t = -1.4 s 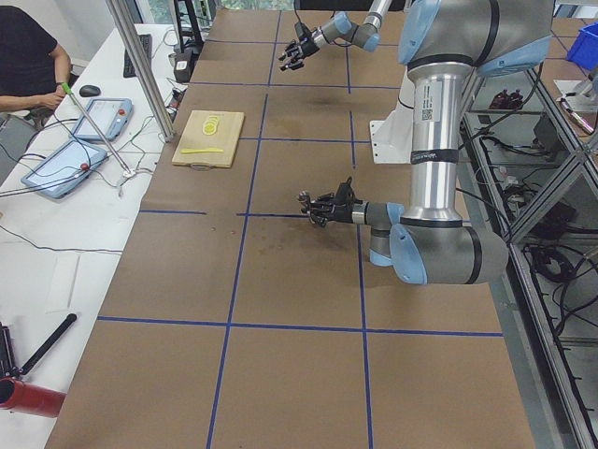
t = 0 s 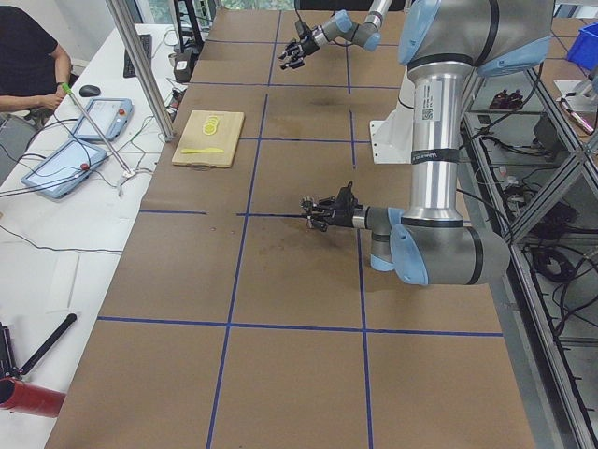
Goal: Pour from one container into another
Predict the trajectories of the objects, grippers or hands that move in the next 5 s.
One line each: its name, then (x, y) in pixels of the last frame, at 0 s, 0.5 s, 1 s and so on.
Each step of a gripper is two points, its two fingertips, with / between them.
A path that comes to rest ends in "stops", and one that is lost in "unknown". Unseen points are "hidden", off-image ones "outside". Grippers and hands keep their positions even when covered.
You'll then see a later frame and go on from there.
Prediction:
small clear glass: (285, 60) (285, 60) (285, 60) (285, 60) (285, 60) (285, 61) (284, 64) (283, 67) (290, 69) (297, 71) (305, 73)
robot's left gripper: (302, 215)/(305, 209) (302, 218)/(308, 206) (305, 223)/(313, 209) (313, 231)/(326, 214) (318, 244)/(333, 228) (299, 275)/(314, 257) (257, 274)/(272, 255) (240, 270)/(252, 246) (248, 260)/(258, 234) (251, 257)/(261, 231) (251, 256)/(261, 229)
robot's right gripper: (281, 68)/(279, 60) (281, 68)/(279, 61) (281, 68)/(279, 61) (281, 69)/(279, 61) (280, 69)/(278, 61) (280, 68)/(278, 60) (280, 69)/(278, 62) (280, 74)/(278, 67) (287, 70)/(286, 65) (298, 76)/(297, 70) (300, 79)/(299, 74)

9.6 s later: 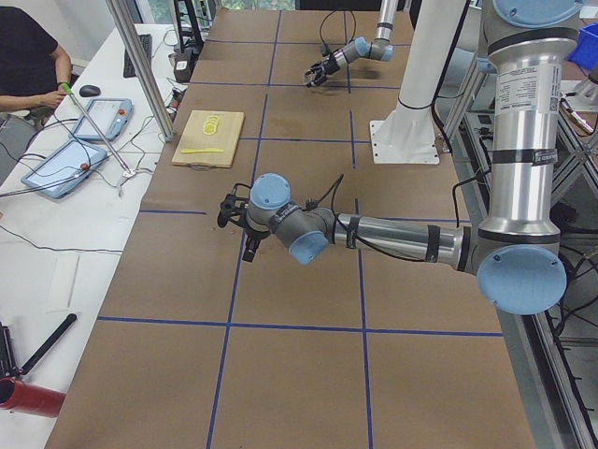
robot's left gripper: (248, 256)/(257, 229) (248, 257)/(257, 230) (248, 259)/(257, 232) (248, 262)/(257, 235) (247, 266)/(259, 240) (232, 285)/(247, 258) (228, 279)/(239, 248) (259, 292)/(268, 260) (268, 298)/(277, 267) (270, 297)/(281, 267) (260, 308)/(275, 280)
robot's right gripper: (306, 87)/(304, 77) (314, 81)/(310, 73) (318, 66)/(314, 60) (300, 42)/(297, 35) (284, 20)/(281, 12) (281, 4)/outside (284, 1)/outside (297, 12)/(294, 6) (302, 15)/(299, 9) stops

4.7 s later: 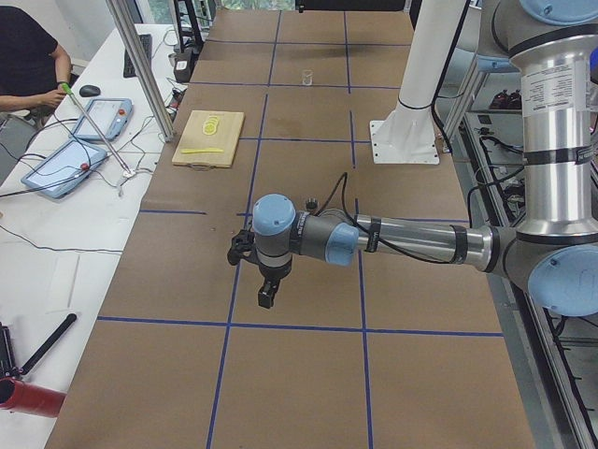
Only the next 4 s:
robot's left gripper: (269, 303)/(282, 274) (257, 307)/(272, 278) (261, 306)/(275, 277) (262, 308)/(276, 278) (262, 307)/(276, 278) (261, 308)/(274, 278) (266, 309)/(276, 277) (256, 319)/(268, 287) (254, 322)/(267, 290)

